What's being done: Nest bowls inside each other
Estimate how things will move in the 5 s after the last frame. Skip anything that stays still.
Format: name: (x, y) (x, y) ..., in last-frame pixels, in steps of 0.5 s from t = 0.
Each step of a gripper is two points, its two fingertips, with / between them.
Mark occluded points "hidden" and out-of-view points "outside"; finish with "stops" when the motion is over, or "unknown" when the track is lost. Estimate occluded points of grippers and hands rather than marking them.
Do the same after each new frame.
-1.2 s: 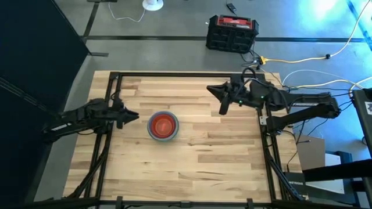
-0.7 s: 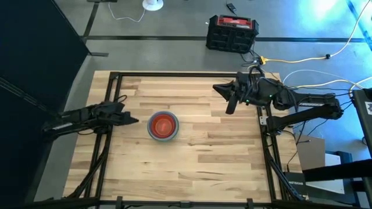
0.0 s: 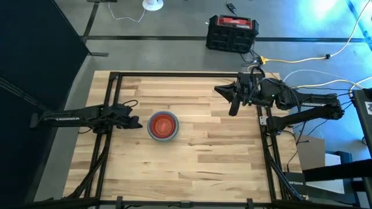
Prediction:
stack of nested bowls: (163, 126) (164, 126) (169, 126) (180, 127) (186, 127) stops
robot's left gripper: (140, 127)/(142, 127) (147, 129)/(148, 129) (152, 129)/(153, 129) (163, 129)/(164, 129) (173, 125)/(174, 125) (159, 110)/(158, 112) (142, 107)/(141, 109) (131, 107)/(130, 109) (135, 110)/(135, 112) (141, 115)/(141, 117) (143, 118)/(143, 119)
robot's right gripper: (215, 88)/(215, 88) (220, 86)/(220, 86) (221, 88)/(221, 88) (231, 88)/(231, 88) (249, 93)/(249, 93) (253, 100)/(253, 100) (251, 100)/(251, 100) (248, 101)/(248, 101) (244, 102)/(244, 102) (239, 105)/(239, 105) (234, 105)/(234, 105)

